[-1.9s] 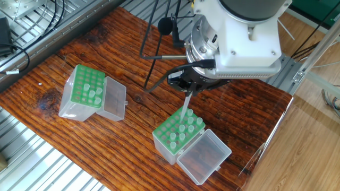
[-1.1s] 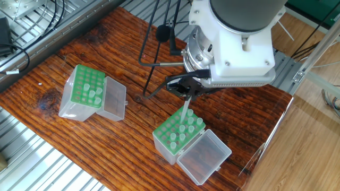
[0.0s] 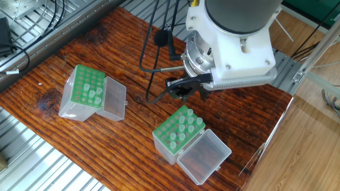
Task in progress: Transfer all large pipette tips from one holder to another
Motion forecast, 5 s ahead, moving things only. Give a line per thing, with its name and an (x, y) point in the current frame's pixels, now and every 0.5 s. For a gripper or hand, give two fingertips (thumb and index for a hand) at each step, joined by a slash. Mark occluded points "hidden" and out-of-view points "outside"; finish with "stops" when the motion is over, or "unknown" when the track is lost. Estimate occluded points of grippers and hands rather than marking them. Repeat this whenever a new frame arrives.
clear pipette tip: (95, 106) (95, 106) (95, 106) (95, 106) (95, 106) (95, 106) (95, 106) (95, 106) (95, 106) (95, 106) (88, 105)
human hand: outside outside outside outside outside outside outside outside outside (75, 126)/(84, 102) (65, 143)/(70, 115)
gripper: (204, 92)/(186, 95) (181, 90)/(166, 91) (136, 93)/(121, 94) (119, 101)/(105, 101) (116, 103)/(100, 103) (128, 104)/(116, 103) (122, 97)/(110, 95) (111, 94)/(97, 93) (105, 98)/(91, 97) (116, 105)/(101, 104) (134, 115)/(121, 114)

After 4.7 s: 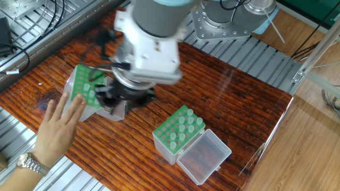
clear pipette tip: (95, 106) (83, 105) (71, 104) stops
green tip holder with clear lid: (91, 95) (83, 95) (75, 94) stops
human hand: (75, 126)/(84, 102) (58, 154)/(61, 124) (42, 181)/(38, 146) outside outside outside outside outside outside outside outside
gripper: (126, 110)/(111, 109) (139, 116)/(126, 115) (142, 115)/(130, 113) (137, 104)/(124, 103) (119, 90)/(106, 91) (109, 86)/(95, 89) (109, 88)/(100, 88) (98, 88)/(86, 87) (81, 87)/(68, 86) (71, 94)/(57, 93) (69, 98)/(56, 98)

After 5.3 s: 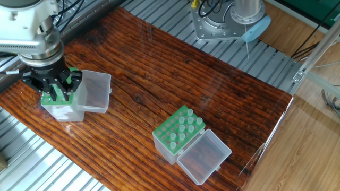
gripper: (69, 98)/(56, 98) (70, 98)/(58, 98) (70, 98)/(58, 98) (72, 98)/(60, 99) (72, 100)/(61, 101) (73, 99)/(62, 100) (73, 98)/(62, 99) (70, 99)/(64, 99) (67, 98)/(66, 98) (67, 94)/(66, 94) (67, 93)/(67, 93)

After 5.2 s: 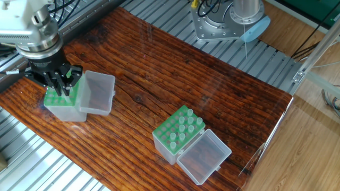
clear pipette tip: (67, 99) (68, 98) (70, 93) (71, 89) (71, 87) (72, 87) (72, 86) (71, 86) (68, 88) (64, 92) (66, 91)
gripper: (67, 93)/(66, 93) (66, 91)/(66, 91) (68, 83)/(67, 83) (68, 78)/(68, 78) (69, 77)/(69, 77) (69, 76)/(69, 76) (69, 76)/(69, 76) (68, 76)/(67, 76) (65, 79)/(65, 79) stops

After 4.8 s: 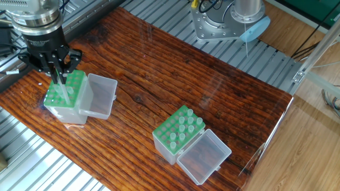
clear pipette tip: (64, 92) (68, 89) (67, 83) (66, 75) (73, 79) (79, 83) (87, 88) (108, 99) (136, 108) (147, 114) (159, 111)
gripper: (63, 81)/(63, 81) (65, 75)/(65, 75) (63, 67)/(63, 67) (64, 61)/(64, 61) (77, 64)/(77, 64) (83, 68)/(83, 68) (84, 71)/(84, 71) (111, 87)/(111, 87) (142, 96)/(142, 96) (150, 102)/(150, 102) (165, 98)/(164, 98)

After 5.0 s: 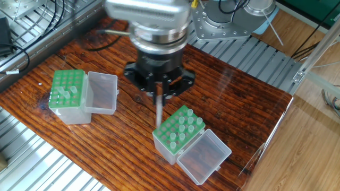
clear pipette tip: (159, 111) (168, 111) (174, 112) (176, 112) (176, 112) (175, 116) (173, 130) (172, 133) stops
gripper: (161, 100)/(160, 100) (174, 97)/(174, 97) (178, 99)/(178, 99) (180, 99)/(180, 99) (180, 98)/(178, 98) (185, 101)/(175, 100) (191, 101)/(173, 99) (188, 98)/(172, 97) (154, 98)/(139, 97) (115, 98)/(101, 97) (96, 96)/(82, 94)

